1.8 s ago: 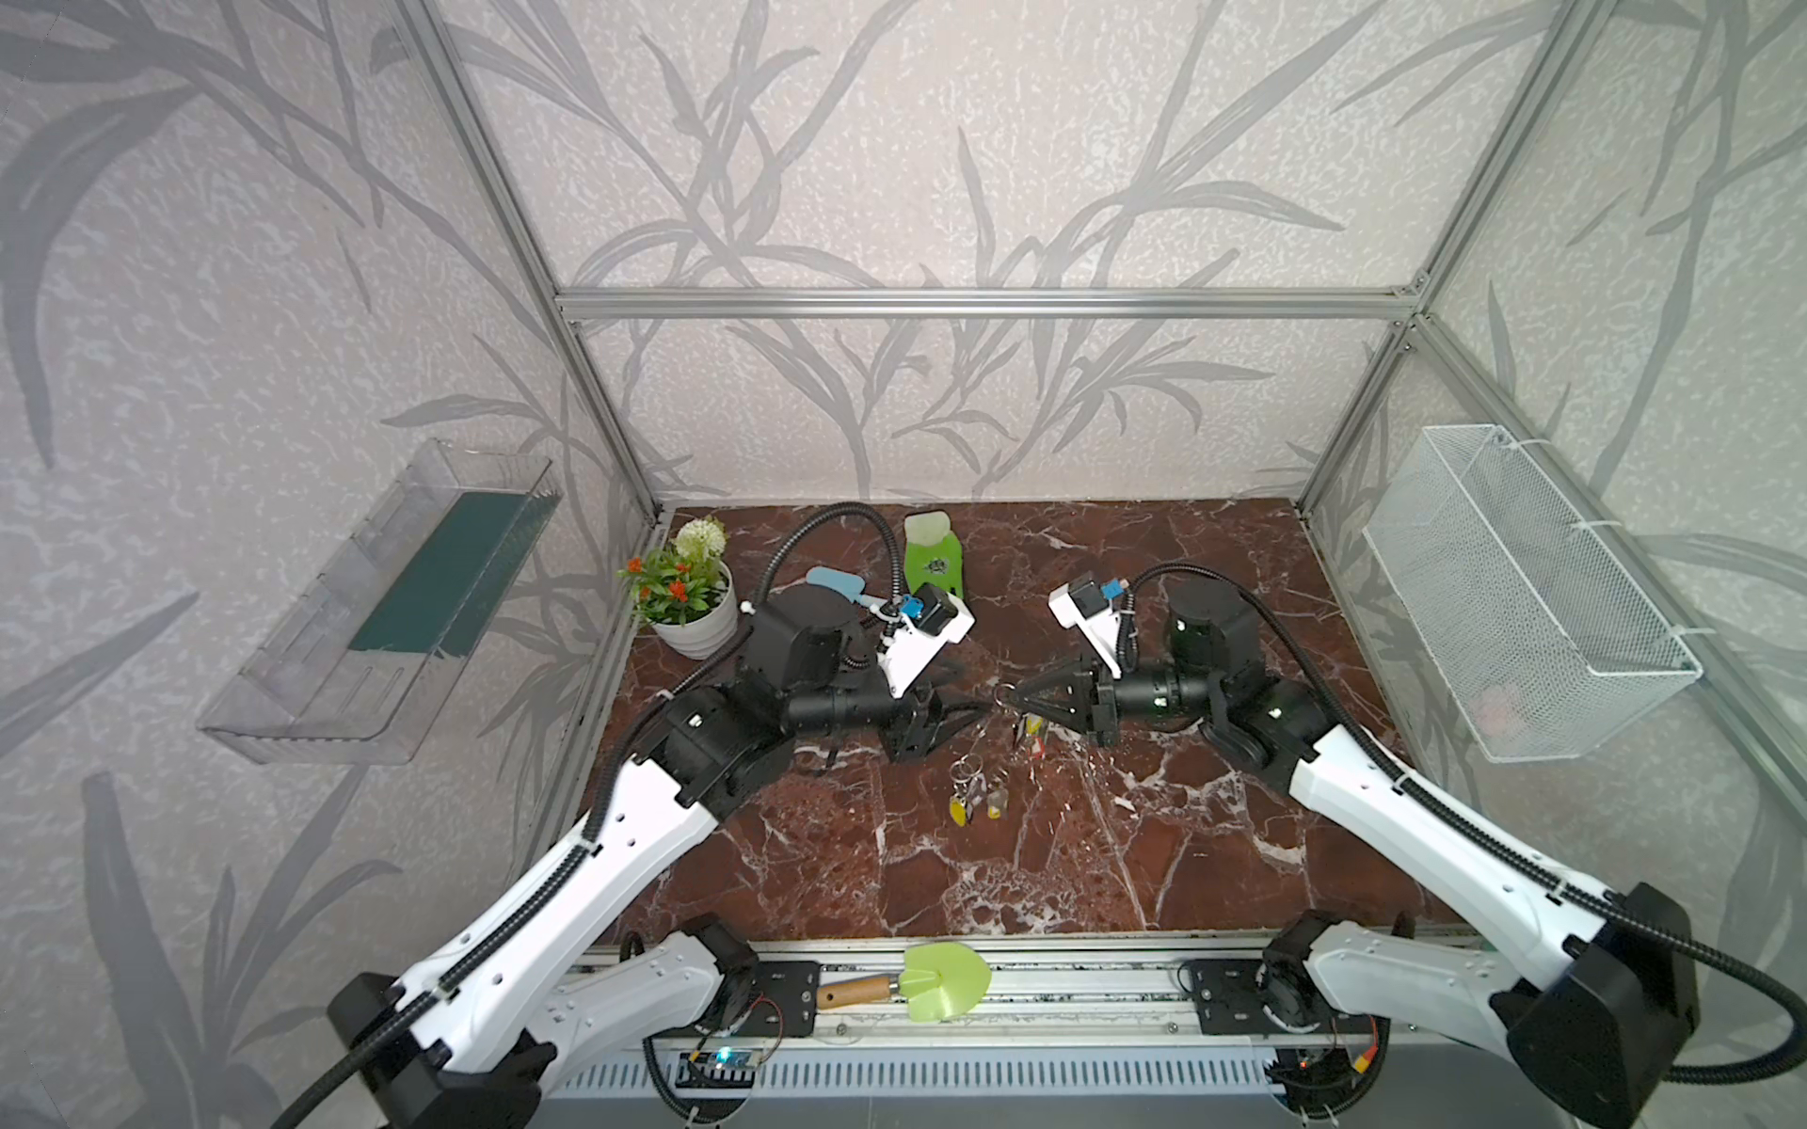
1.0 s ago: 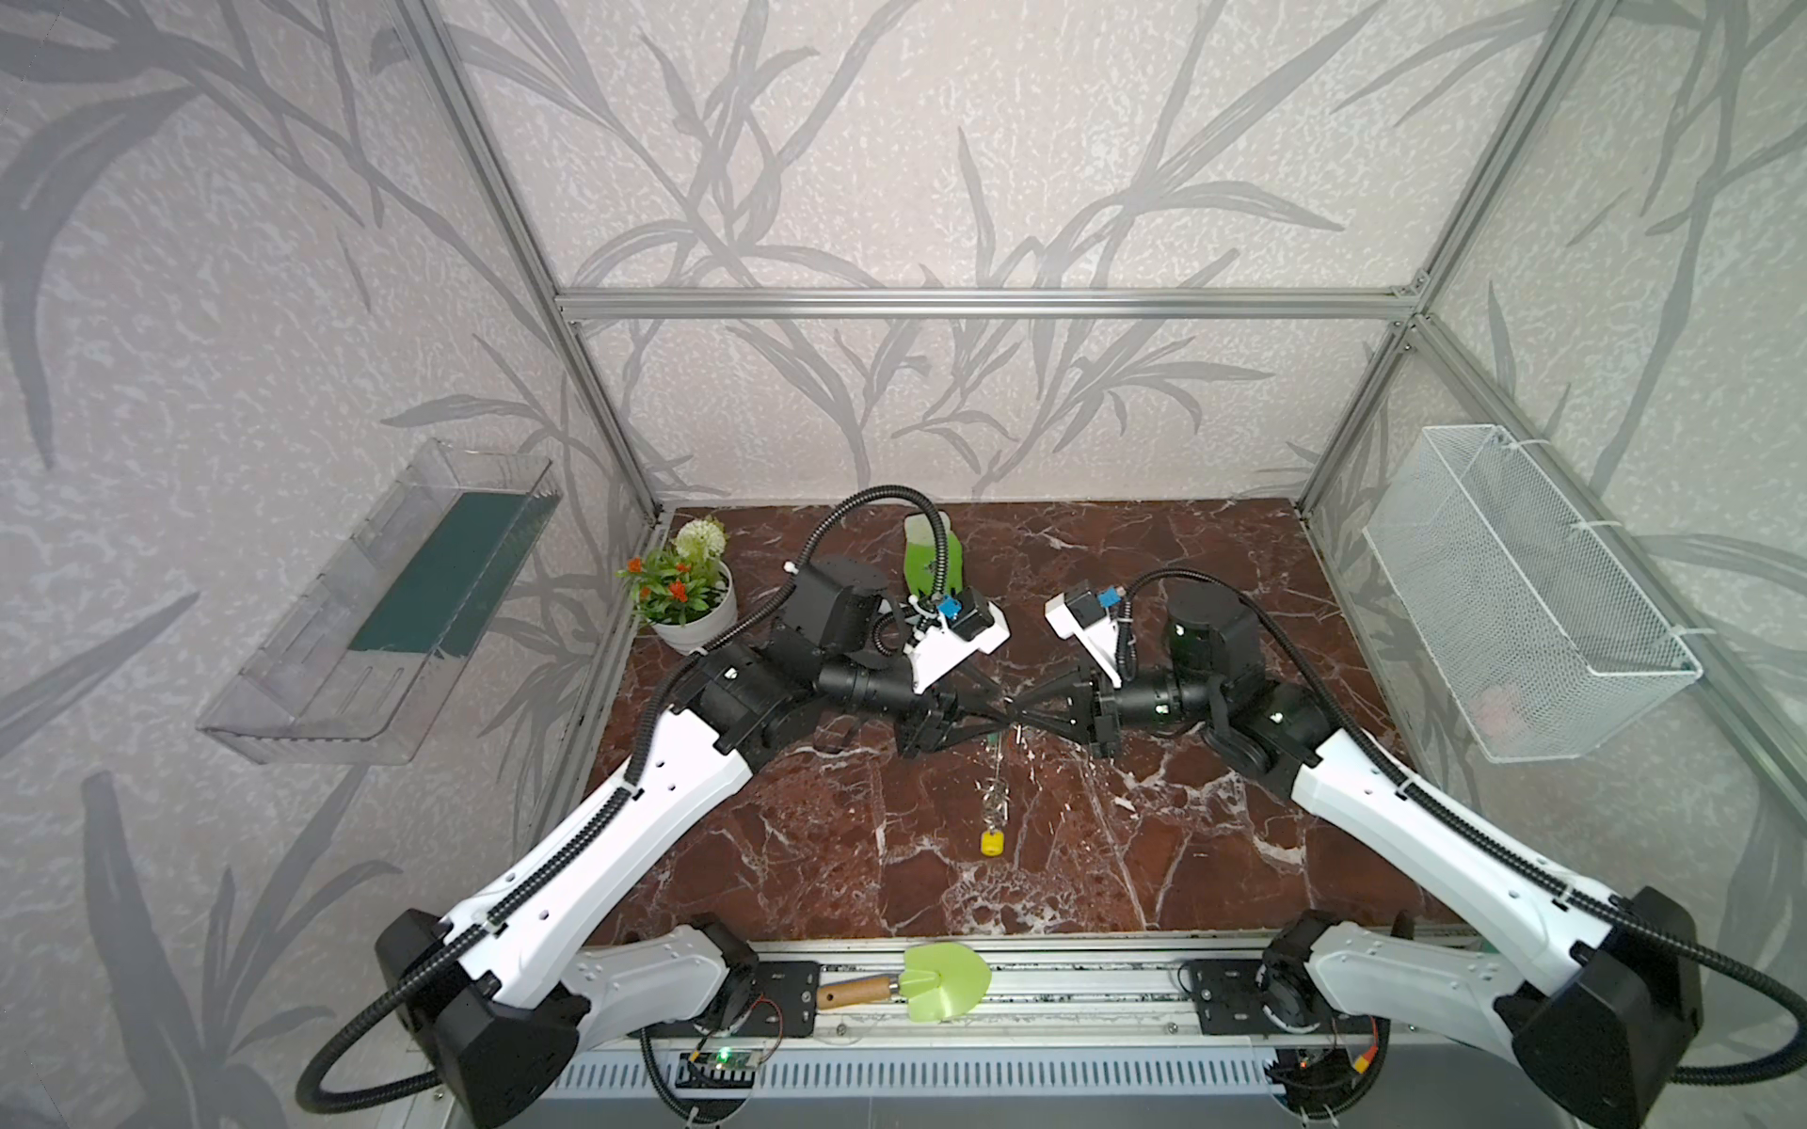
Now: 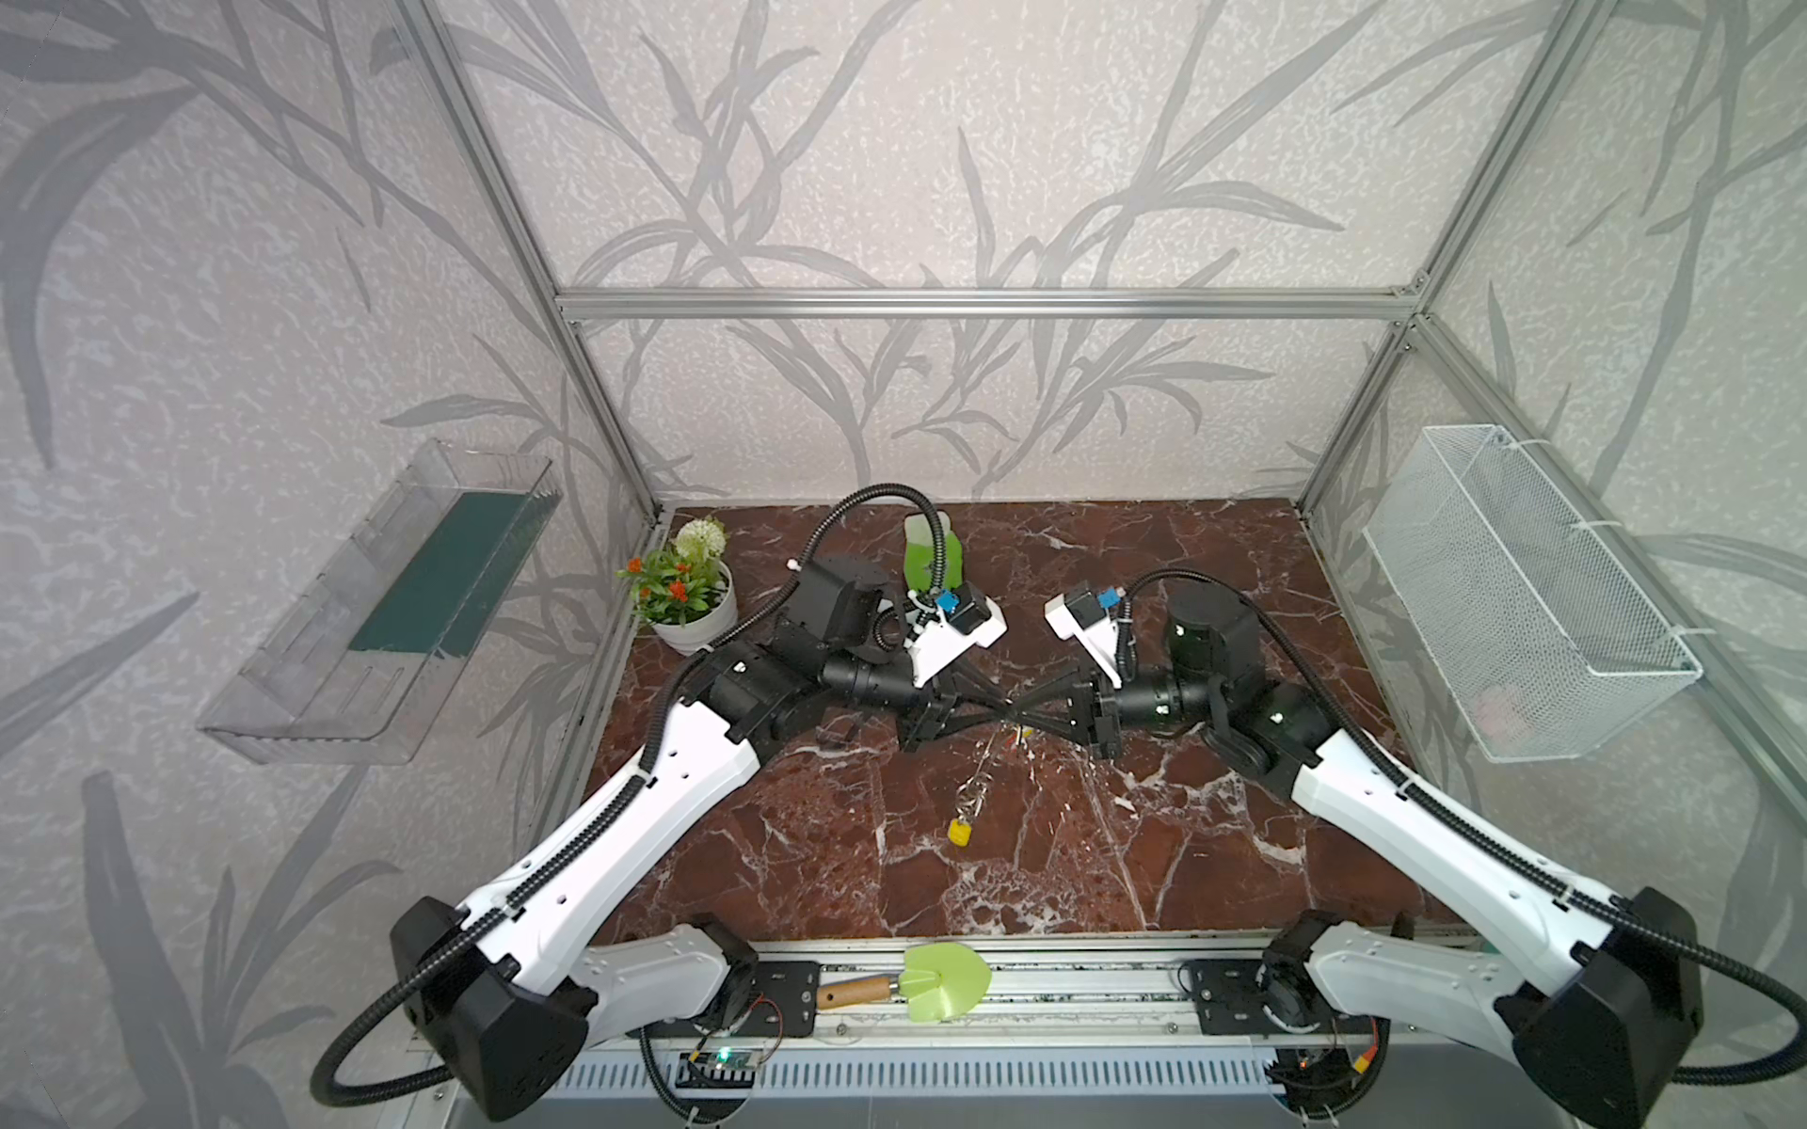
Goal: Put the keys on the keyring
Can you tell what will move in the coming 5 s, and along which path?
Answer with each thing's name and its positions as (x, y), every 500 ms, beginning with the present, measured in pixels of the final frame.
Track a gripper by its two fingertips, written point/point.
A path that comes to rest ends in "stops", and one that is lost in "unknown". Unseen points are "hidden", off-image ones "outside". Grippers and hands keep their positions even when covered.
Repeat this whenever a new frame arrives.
left gripper: (1008, 703)/(1008, 714) (1008, 703)/(1008, 711) (1002, 703)/(1002, 711) (996, 699)/(996, 707) (985, 684)/(985, 692) (980, 675)/(980, 683) (980, 675)/(980, 683) (980, 667)/(980, 676) (982, 666)/(982, 675) (992, 673)/(992, 681) (994, 679)/(994, 688)

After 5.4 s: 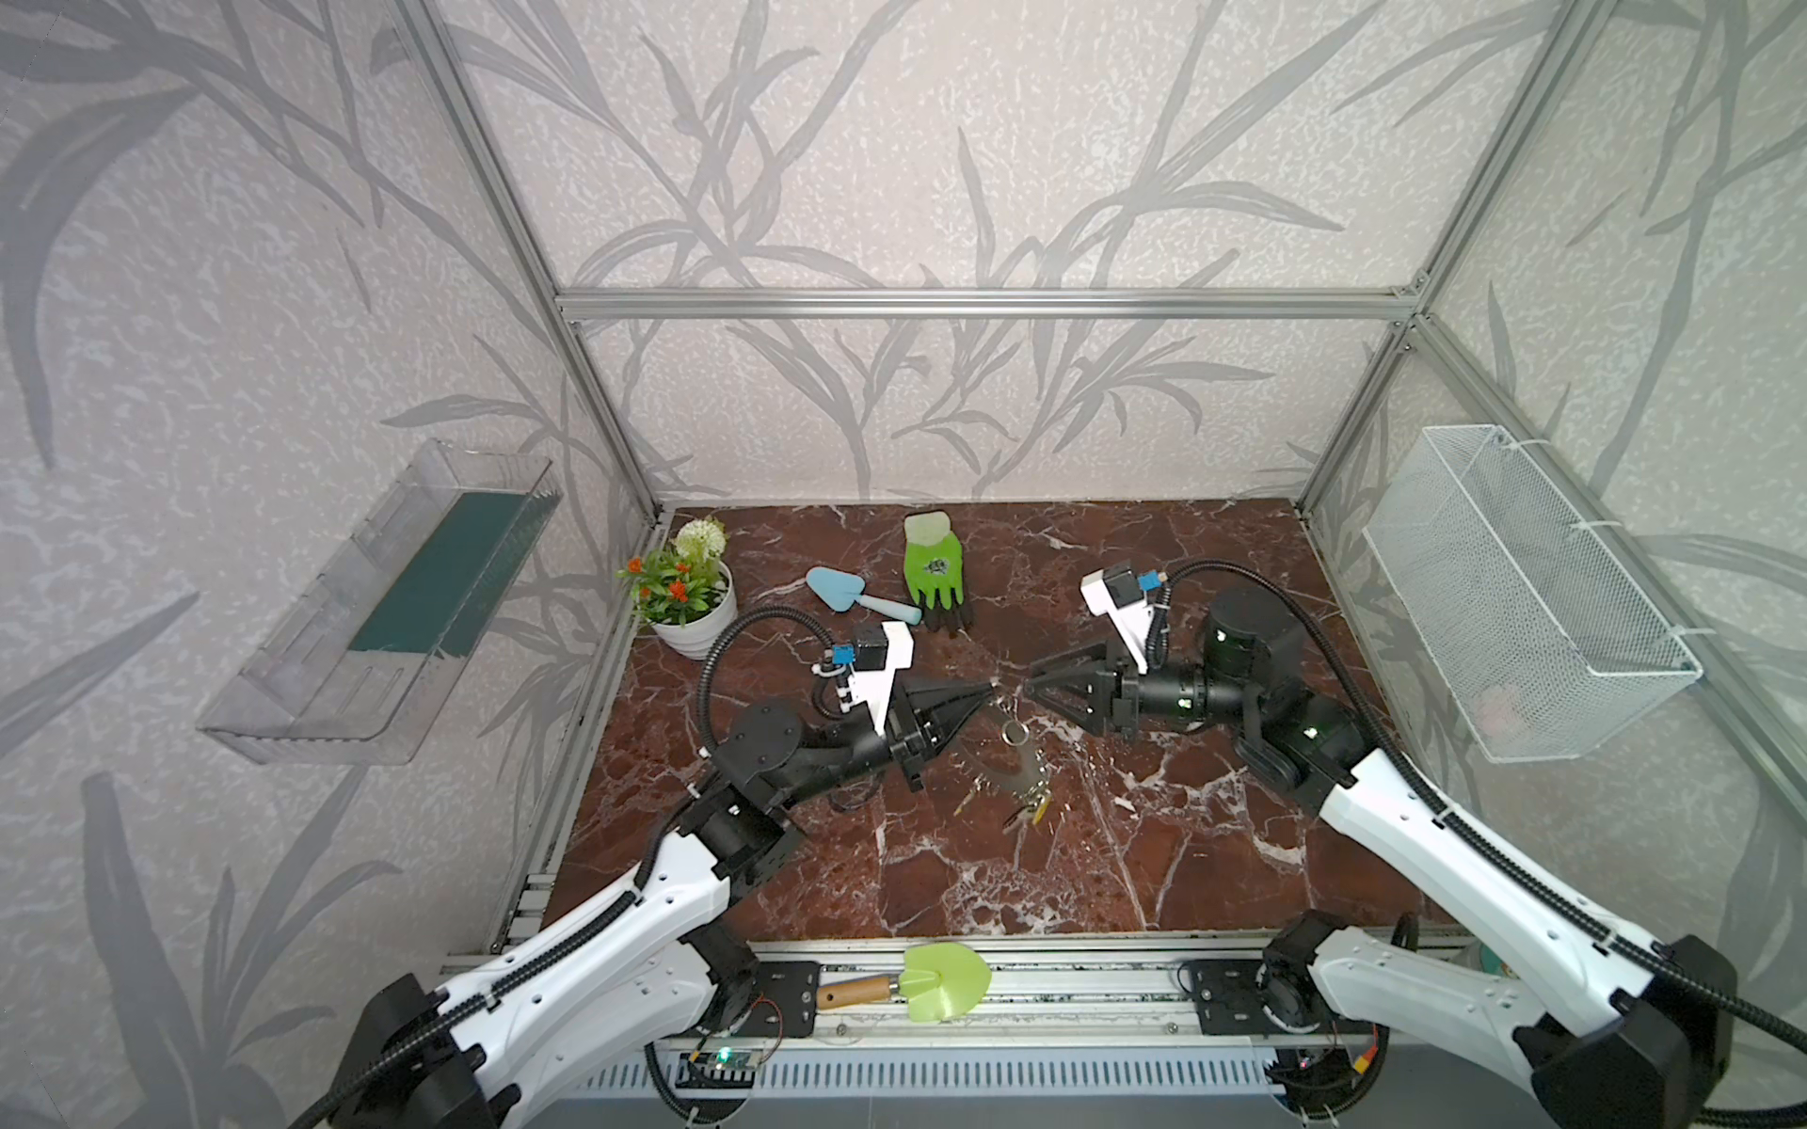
metal keyring disc with tagged keys: (1019, 751) (1025, 748) (1007, 752) (989, 756) (991, 782) (1005, 790) (1005, 783) (1004, 778) (1011, 762) stops
left gripper: (997, 686)/(997, 694) (994, 683)/(994, 692) (971, 680)/(978, 704) (948, 678)/(963, 717) (979, 713)/(987, 737) (1002, 730)/(1002, 738) (991, 728)/(991, 737) (981, 727)/(981, 735) (980, 711)/(980, 720) stops
right gripper: (1022, 675)/(1022, 689) (997, 683)/(997, 697) (995, 689)/(995, 702) (994, 696)/(994, 707) (1001, 716)/(1001, 727) (1005, 723)/(1005, 734) (1015, 711)/(1015, 731) (1016, 700)/(1017, 724) (999, 700)/(999, 714) stops

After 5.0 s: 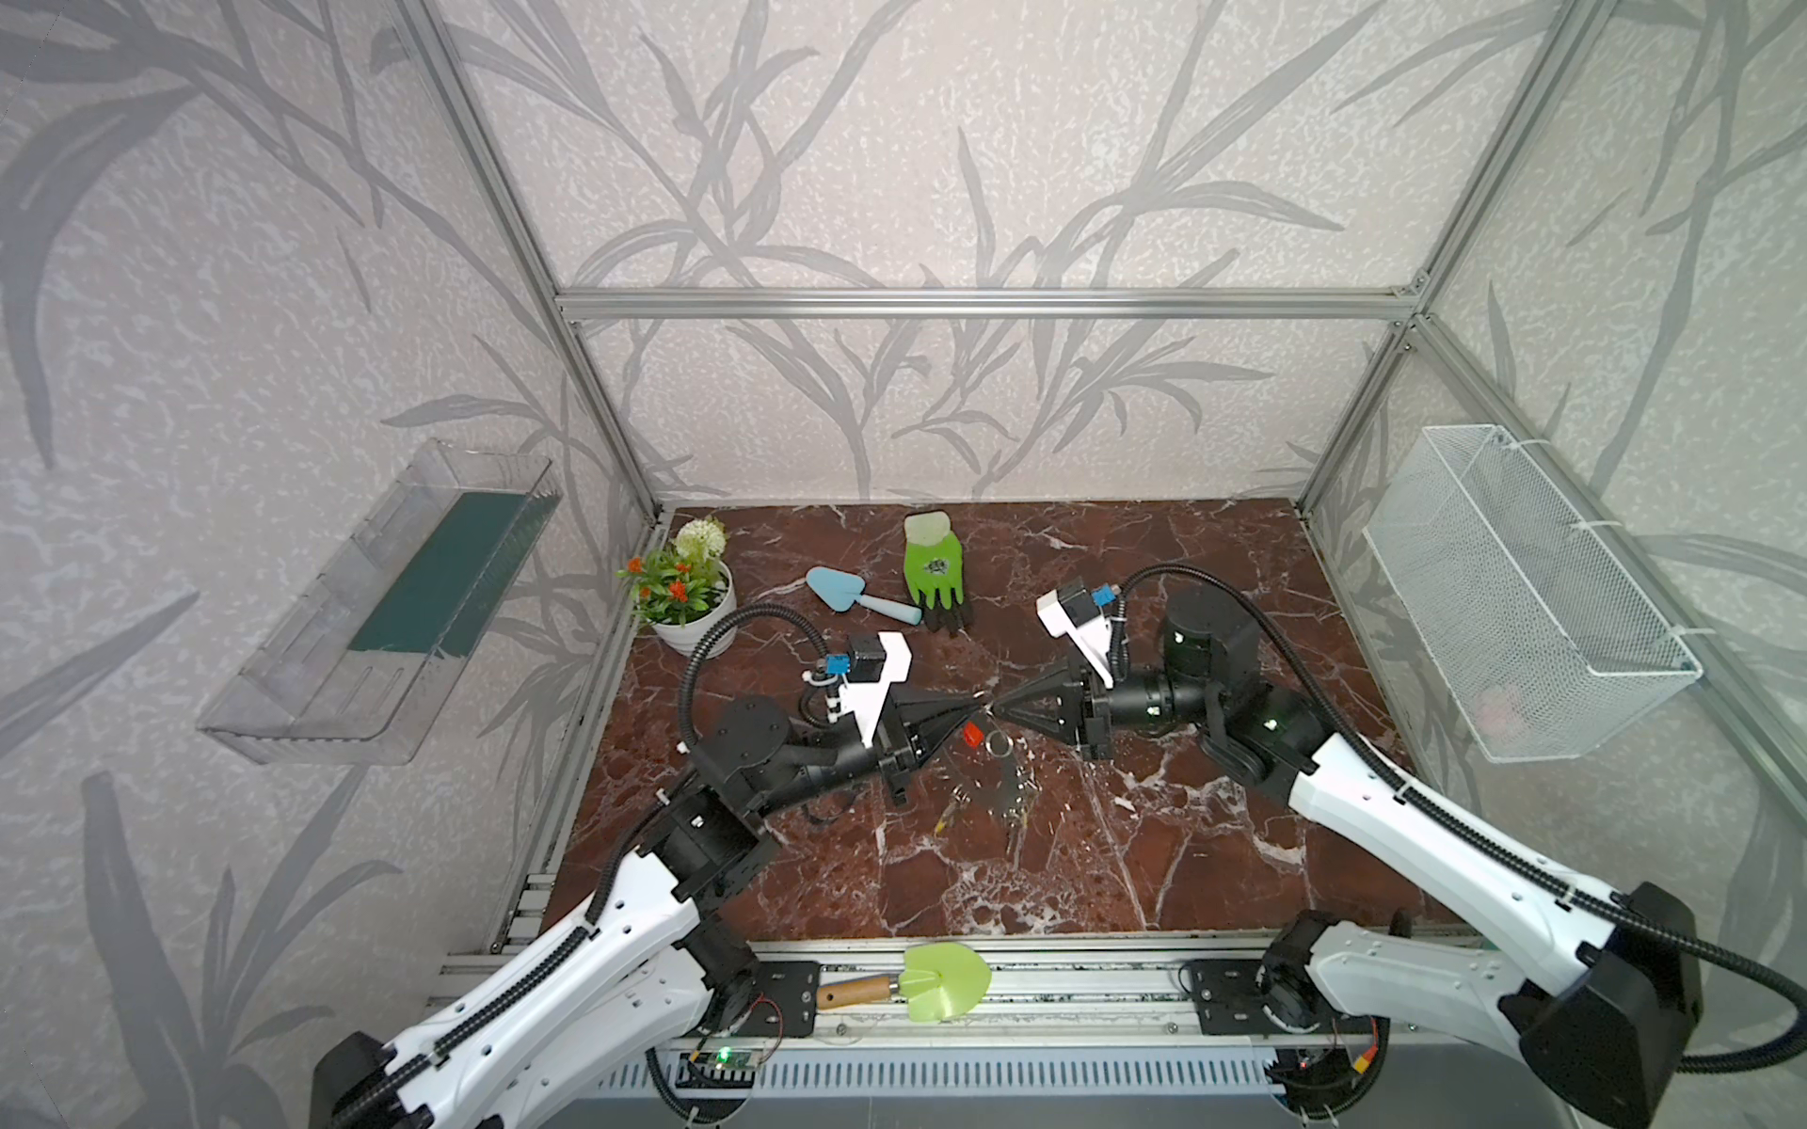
metal keyring disc with tagged keys: (1002, 762) (963, 756) (1003, 763) (1005, 765) (997, 765) (1001, 765) (1012, 765) (1016, 767) (1014, 773) (1008, 790) (1009, 808)
left gripper: (980, 697)/(980, 706) (999, 689)/(997, 700) (1002, 700)/(1001, 709) (1009, 703)/(1009, 711) (1016, 703)/(1016, 711) (1019, 703)/(1018, 711) (1018, 699)/(1016, 708) (1008, 691)/(1010, 708) (994, 689)/(999, 719) (992, 720)/(996, 746) (1005, 742)/(1005, 753)
right gripper: (991, 700)/(991, 711) (991, 708)/(991, 725) (1031, 676)/(1031, 688) (1032, 676)/(1032, 687) (1023, 685)/(1023, 696) (1019, 689)/(1019, 702) (1019, 690)/(1019, 703) (1016, 696)/(1016, 708) (1009, 708)/(1009, 719) (1003, 728)/(1003, 739) (1006, 740)/(1006, 751)

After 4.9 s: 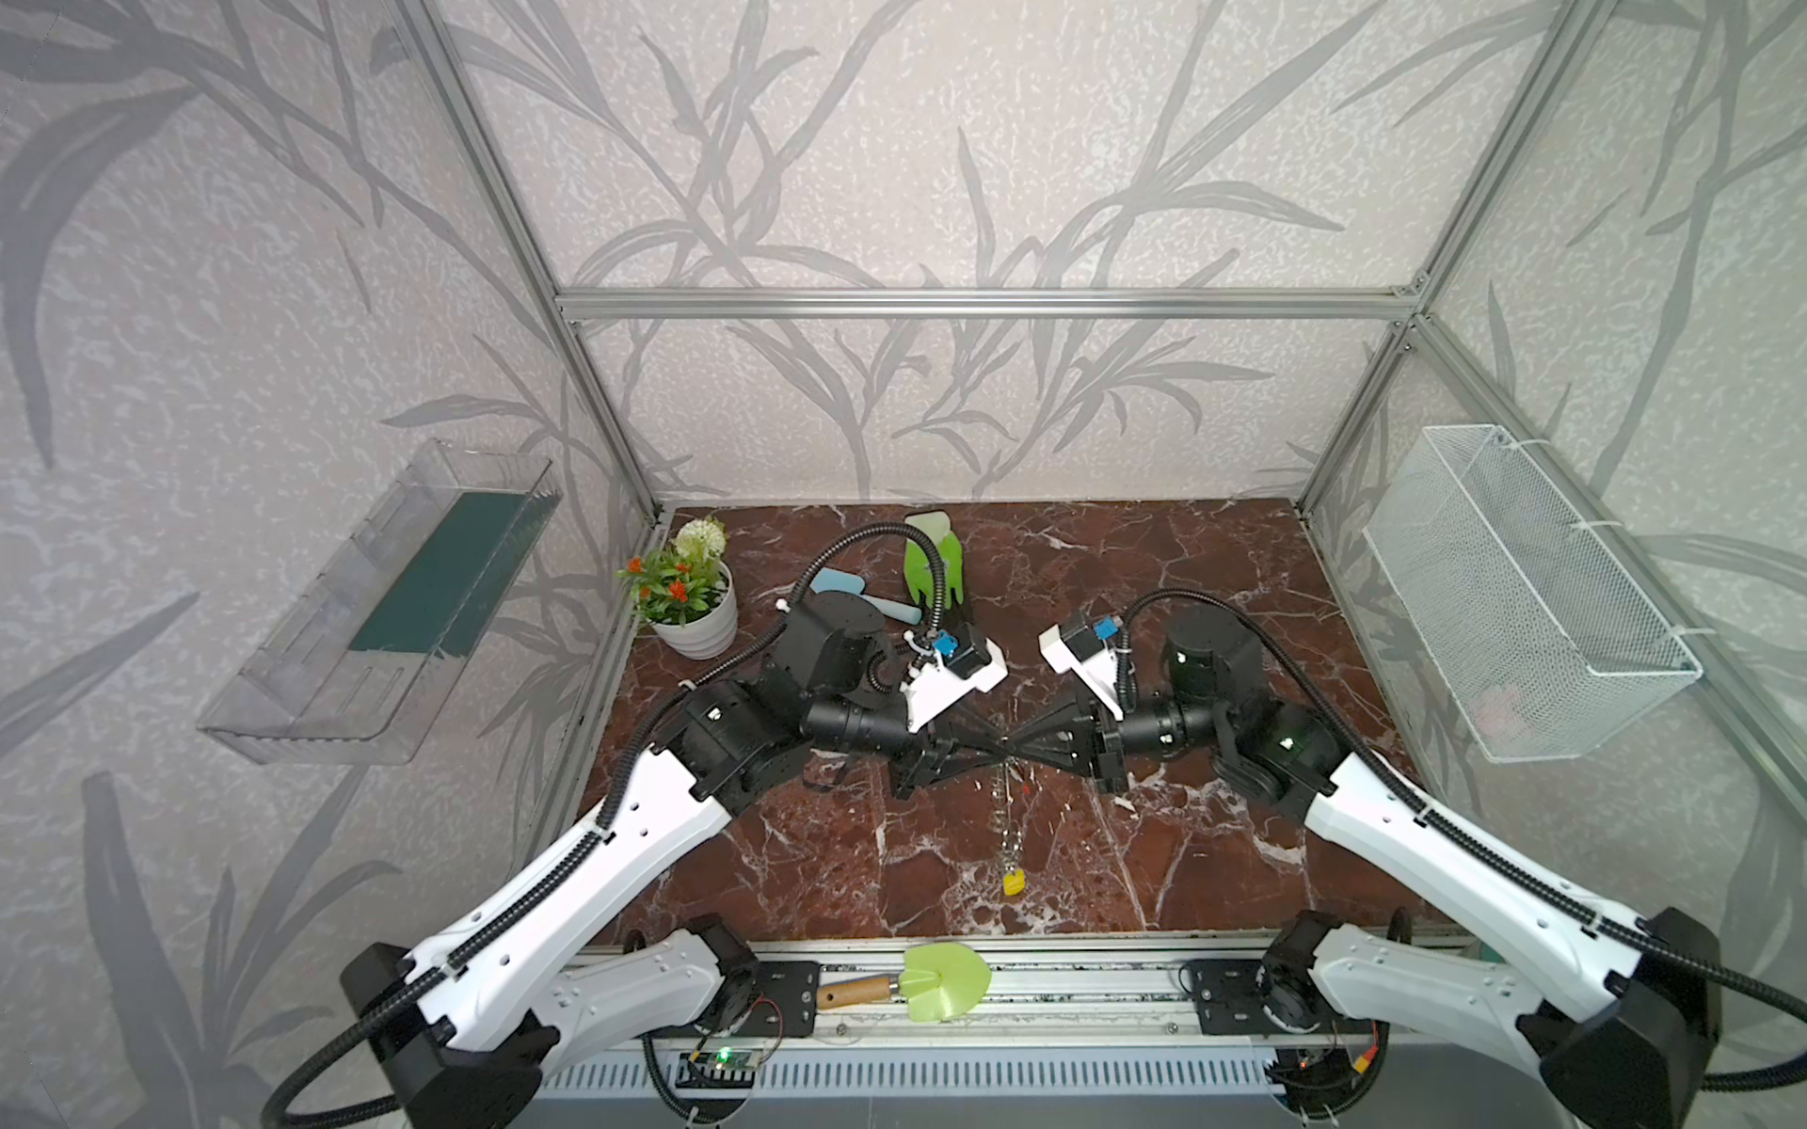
metal keyring disc with tagged keys: (1008, 807) (1011, 813) (1012, 811) (1014, 813) (1000, 811) (1001, 796) (1006, 778) (994, 768) (970, 763) (974, 776) (984, 789)
left gripper: (1005, 742)/(1005, 754) (1005, 742)/(1005, 751) (1006, 745)/(1006, 754) (1011, 751)/(1011, 762) (1013, 753)/(1013, 762) (1011, 738)/(1011, 747) (1007, 719)/(1007, 727) stops

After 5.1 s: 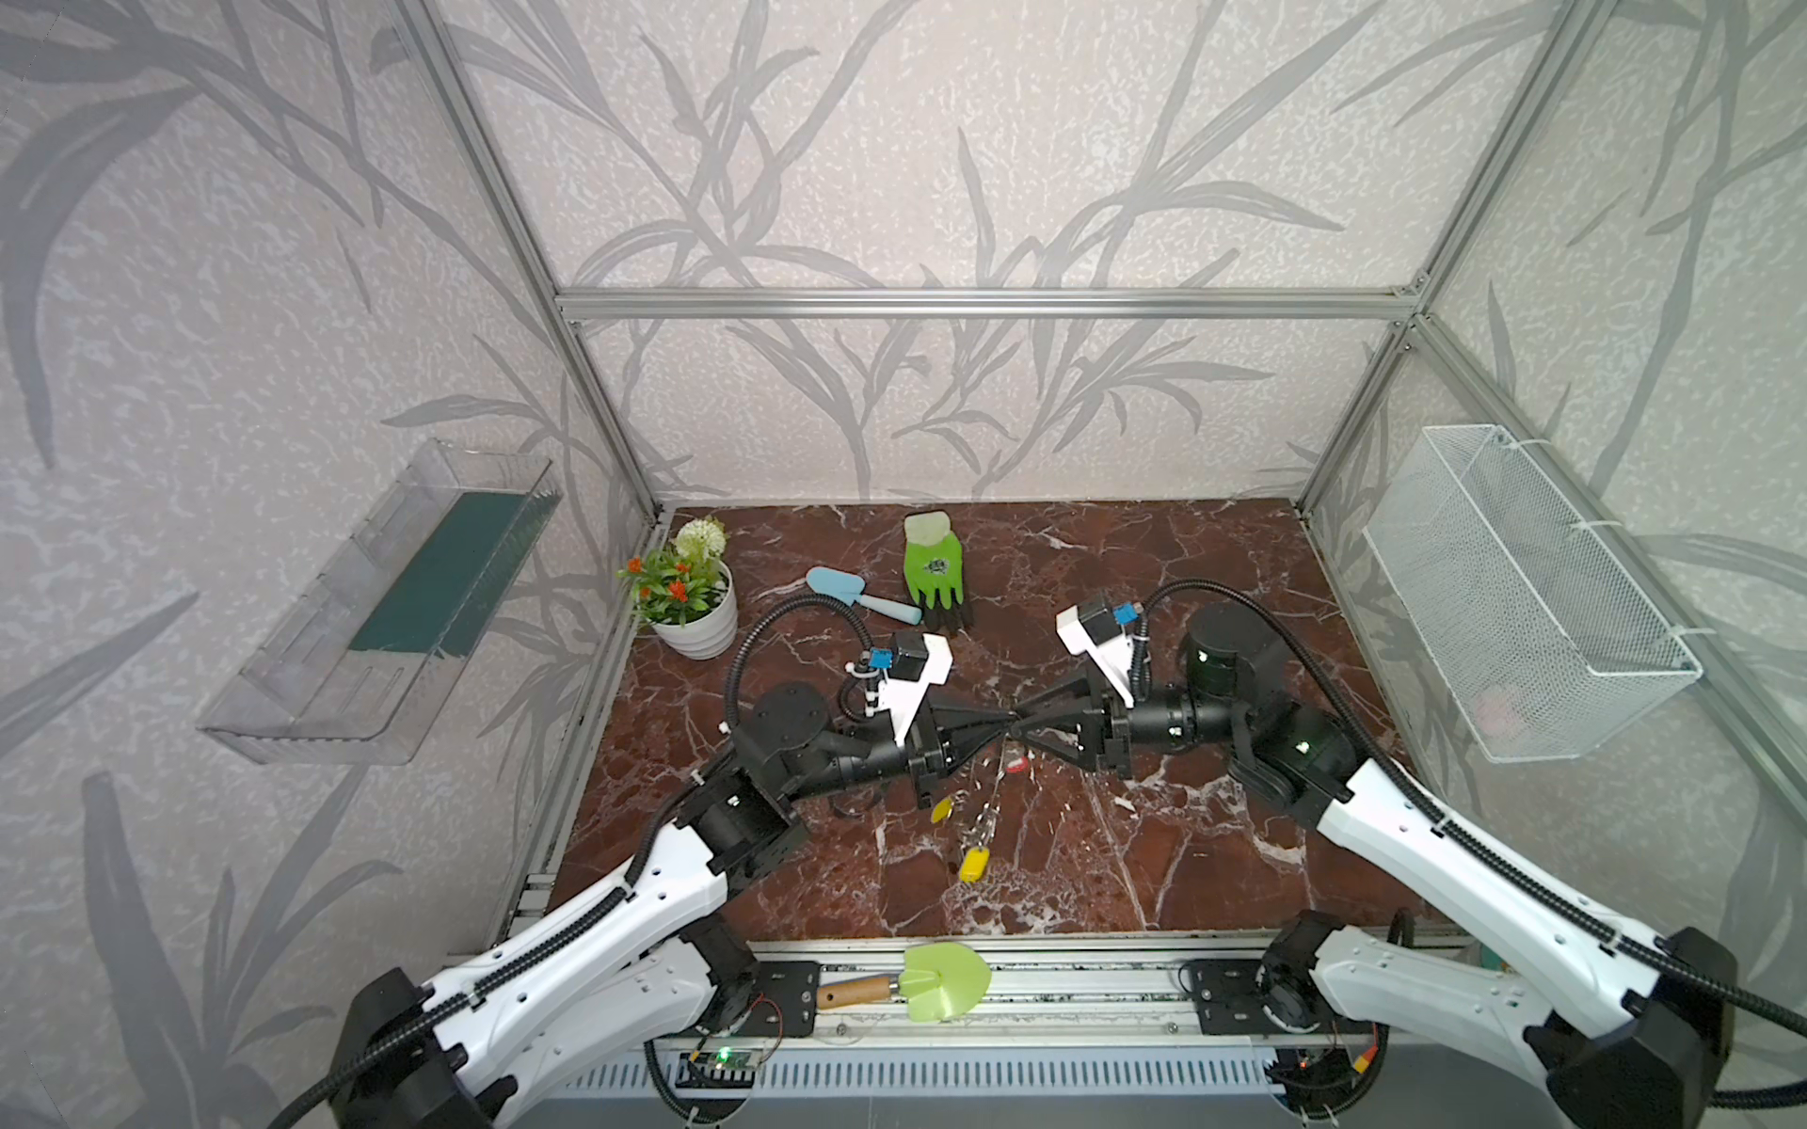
metal keyring disc with tagged keys: (985, 790) (990, 787) (994, 785) (1006, 786) (1016, 786) (1014, 819) stops
left gripper: (1019, 714)/(1014, 725) (1012, 717)/(1009, 727) (1005, 720)/(1005, 728) (1001, 721)/(1001, 736) (994, 723)/(998, 748) (978, 723)/(993, 751) (965, 732)/(982, 762) (971, 747)/(988, 776) (984, 762)/(1000, 788) (1002, 773)/(1013, 790) (1000, 771)/(1011, 787)
right gripper: (1016, 720)/(1019, 737) (1011, 721)/(1012, 734) (1005, 723)/(1005, 731) (1005, 721)/(1005, 731) (1005, 717)/(1005, 728) (1007, 712)/(1007, 721) (1028, 711)/(1028, 722) (1052, 755)/(1056, 773) (1069, 799)/(1078, 824) stops

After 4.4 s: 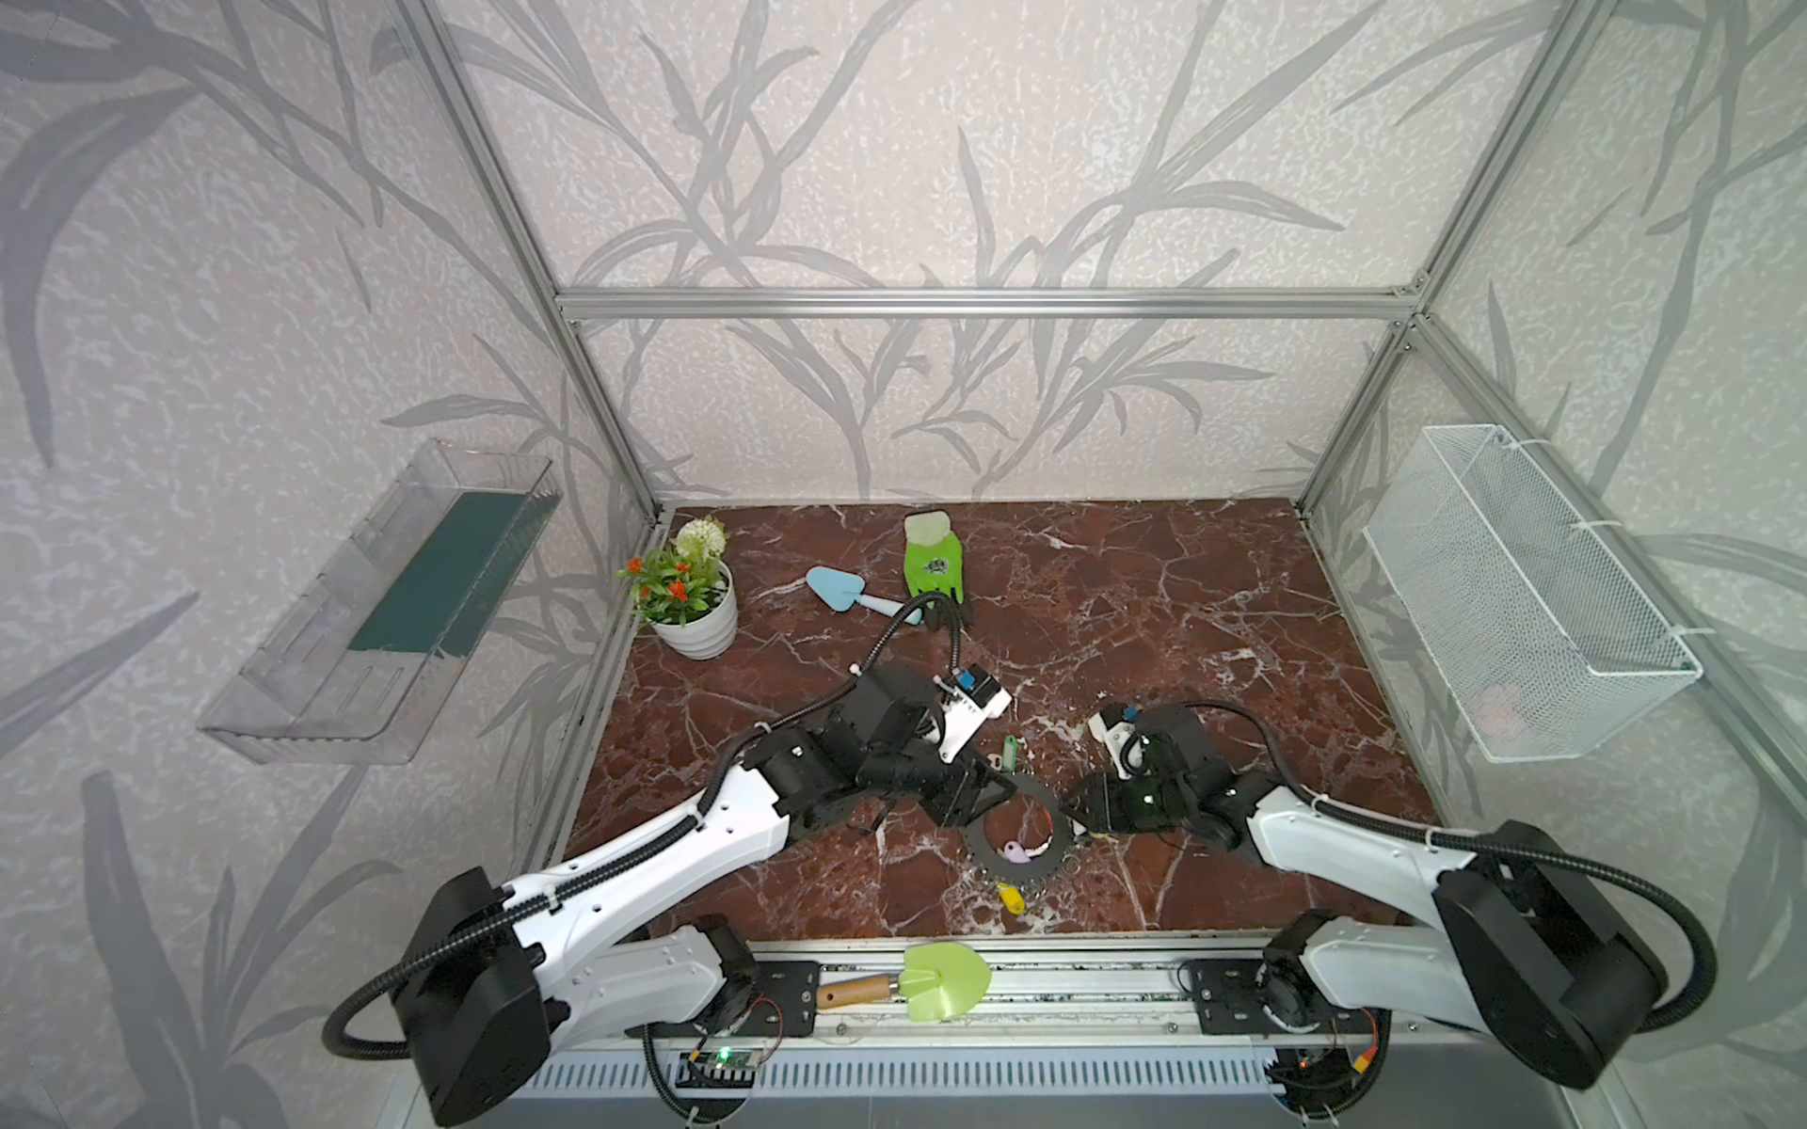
metal keyring disc with tagged keys: (1019, 830) (1013, 822) (1008, 813) (1019, 776) (1037, 752) (1045, 751) (1046, 755) (1048, 759) (1049, 759) (1048, 754) (1040, 743)
right gripper: (1065, 802)/(1076, 824) (1063, 798)/(1075, 821) (1062, 795)/(1073, 817) (1063, 752)/(1070, 768) (1068, 722)/(1069, 734) (1070, 720)/(1070, 731) (1069, 722)/(1070, 734) (1066, 725)/(1069, 737) (1066, 725)/(1068, 737) (1068, 717)/(1071, 728) (1067, 707)/(1069, 719)

